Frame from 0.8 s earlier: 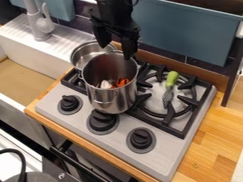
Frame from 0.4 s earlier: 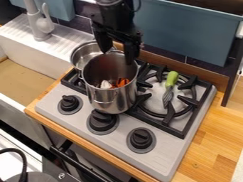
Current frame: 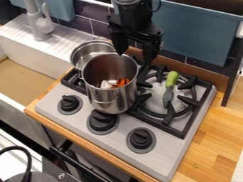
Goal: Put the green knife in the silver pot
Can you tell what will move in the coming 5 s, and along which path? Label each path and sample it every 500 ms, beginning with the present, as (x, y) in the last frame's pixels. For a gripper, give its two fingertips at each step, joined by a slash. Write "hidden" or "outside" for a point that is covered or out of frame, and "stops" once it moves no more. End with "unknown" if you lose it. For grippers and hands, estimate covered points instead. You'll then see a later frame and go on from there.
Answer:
green-handled gray spatula: (170, 88) (170, 88) (170, 88) (170, 88) (170, 88) (170, 88) (172, 88) (173, 89) (175, 85) (177, 80) (175, 72)
black robot gripper: (121, 54)/(148, 64) (138, 60)/(166, 71) (156, 70)/(186, 82) (154, 75)/(185, 86) (157, 84)/(186, 92) (159, 89)/(190, 94) (164, 92)/(189, 97) (166, 93)/(188, 98) (169, 88)/(186, 92) (171, 83)/(185, 85) (169, 74)/(183, 75)

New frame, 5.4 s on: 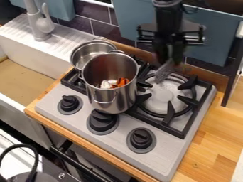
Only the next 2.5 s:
green-handled gray spatula: (169, 63) (151, 52) (135, 51) (127, 56) (122, 66) (120, 76)
black robot gripper: (162, 64)/(177, 64) (141, 53)/(154, 53) (126, 52)/(137, 54) (118, 57)/(129, 59) (115, 65)/(125, 68) (108, 62)/(128, 68)

